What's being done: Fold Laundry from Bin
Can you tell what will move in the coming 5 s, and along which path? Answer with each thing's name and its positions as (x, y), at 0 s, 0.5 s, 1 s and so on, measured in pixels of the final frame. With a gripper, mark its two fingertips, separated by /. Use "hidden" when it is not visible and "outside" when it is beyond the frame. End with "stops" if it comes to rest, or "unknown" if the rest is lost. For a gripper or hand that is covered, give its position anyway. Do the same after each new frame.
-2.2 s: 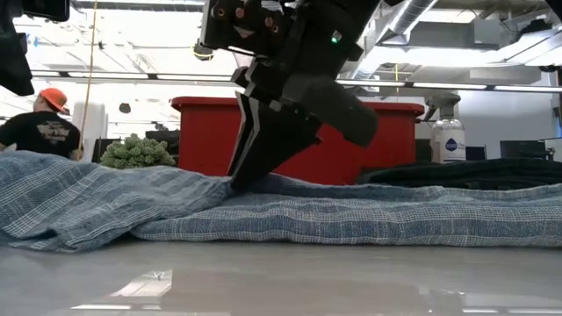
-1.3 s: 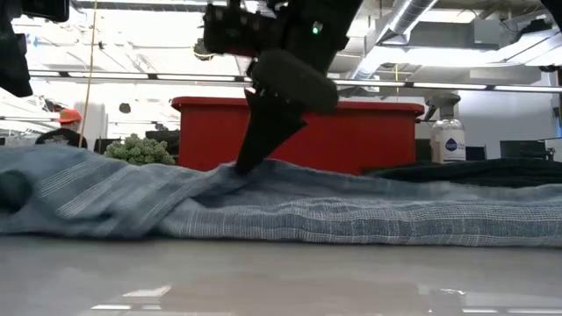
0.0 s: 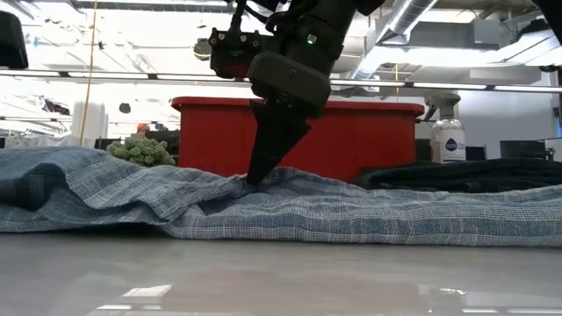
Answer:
robot's left gripper: outside outside outside (62, 94)/(63, 82) (51, 120)/(51, 120) (69, 200)/(69, 200) (5, 228)/(4, 228) (51, 144)/(51, 144) (94, 166)/(94, 166) (69, 217)/(69, 218) (42, 219)/(42, 219)
robot's right gripper: (245, 186)/(246, 185) (267, 169)/(268, 169) (275, 167)/(275, 169) (261, 120)/(261, 128) (184, 68)/(184, 70) (201, 133)/(201, 133) (221, 218)/(221, 218) (221, 218)/(222, 218) (222, 218)/(222, 218) (226, 203)/(228, 203) (378, 103)/(372, 109)

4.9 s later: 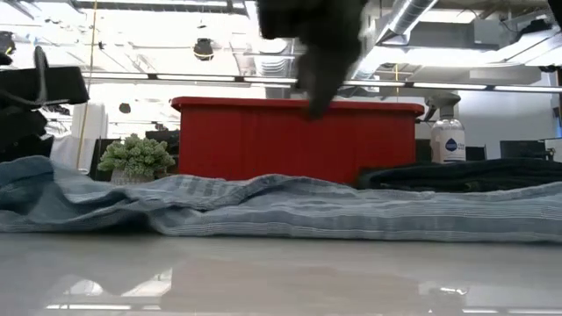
blue plaid cloth: (267, 208) (270, 208) (281, 209) stops
robot's left gripper: (50, 220)/(50, 220) outside outside outside outside (177, 6)/outside outside (254, 3)/outside (265, 11)/outside stops
robot's right gripper: (312, 119)/(311, 124) (535, 30)/(508, 55) outside outside outside outside outside outside outside outside outside

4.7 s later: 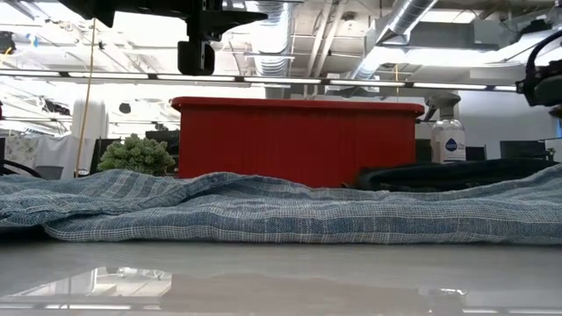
blue plaid cloth: (281, 209) (281, 210) (283, 211) (283, 211) (284, 210) (287, 208) (297, 205) (322, 195) (332, 189) (332, 184) (332, 180)
robot's left gripper: (265, 12)/outside (264, 12)/outside (264, 12)/outside (263, 5)/outside (303, 29)/(304, 11) (393, 136)/(400, 124) (413, 211)/(413, 210) (417, 203)/(417, 203) (409, 166)/(410, 166) (249, 136)/(249, 136) (224, 199)/(224, 199)
robot's right gripper: outside outside outside outside outside outside outside (518, 113)/(520, 113) (444, 68)/(446, 69) (438, 65)/(440, 66) (438, 64)/(440, 65)

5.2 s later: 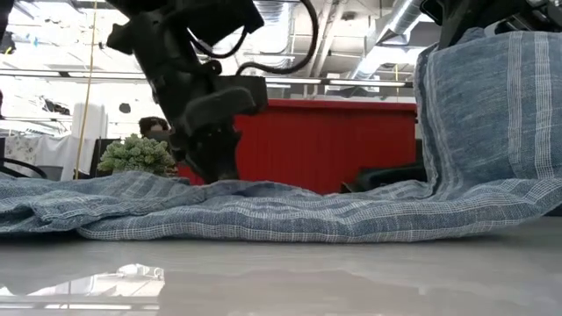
blue plaid cloth: (332, 180) (327, 177) (321, 176) (309, 182) (297, 189) (287, 194) (279, 195) (278, 195) (266, 202) stops
robot's left gripper: (239, 203)/(239, 203) (270, 218)/(270, 218) (306, 144)/(306, 144) (212, 86)/(212, 86) (129, 128)/(129, 128) (121, 135)/(121, 135) (122, 135)/(122, 135) (121, 135)/(121, 135) (121, 135)/(121, 135) (110, 77)/(110, 77) (139, 3)/(139, 3)
robot's right gripper: (438, 64)/(440, 65) (426, 56)/(428, 57) (390, 30)/(392, 31) (350, 33)/(351, 36) (311, 60)/(312, 62) (266, 73)/(267, 75) (227, 96)/(232, 104) (228, 92)/(236, 106) (221, 76)/(246, 117) (230, 95)/(253, 126) (237, 127)/(238, 129)

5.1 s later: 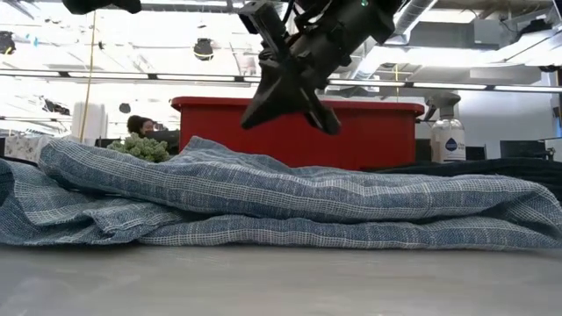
blue plaid cloth: (263, 204) (263, 204) (263, 204) (261, 204) (257, 204) (253, 204) (257, 204) (261, 204) (290, 207) (323, 195) (323, 191)
robot's left gripper: (140, 8)/(140, 8) (158, 28)/(158, 28) (183, 72)/(183, 72) (241, 159)/(241, 159) (199, 210)/(199, 210) (209, 211)/(209, 211) (209, 212)/(209, 212) (216, 212)/(216, 212) (252, 97)/(252, 97) (246, 35)/(246, 35) (190, 139)/(190, 139)
robot's right gripper: (237, 128)/(237, 128) (219, 187)/(220, 188) (229, 115)/(231, 117) (327, 79)/(328, 80) (386, 176)/(390, 177) (425, 174)/(475, 179) (384, 213)/(445, 227) (419, 237)/(424, 238) (501, 214)/(505, 214) (520, 110)/(524, 111) (502, 98)/(504, 99)

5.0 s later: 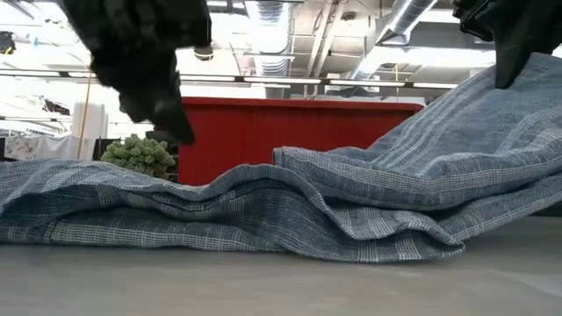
blue plaid cloth: (323, 191) (332, 187) (334, 172) (323, 169) (327, 167) (325, 168) (325, 168) (324, 166) (323, 165) (338, 166) (357, 168)
robot's left gripper: (190, 139)/(190, 139) (198, 233)/(198, 233) (247, 207)/(247, 207) (291, 148)/(291, 148) (306, 178)/(306, 178) (385, 182)/(385, 182) (342, 152)/(342, 152) (234, 131)/(234, 131) (136, 153)/(136, 153) (96, 212)/(96, 212) (134, 217)/(134, 217)
robot's right gripper: (502, 98)/(504, 99) (491, 77)/(494, 78) (438, 36)/(441, 38) (408, 31)/(410, 32) (412, 24)/(414, 26) (400, 15)/(402, 17) (409, 19)/(411, 21) (402, 11)/(404, 13) (401, 9)/(403, 11) (400, 10)/(402, 12) (405, 7)/(407, 10)

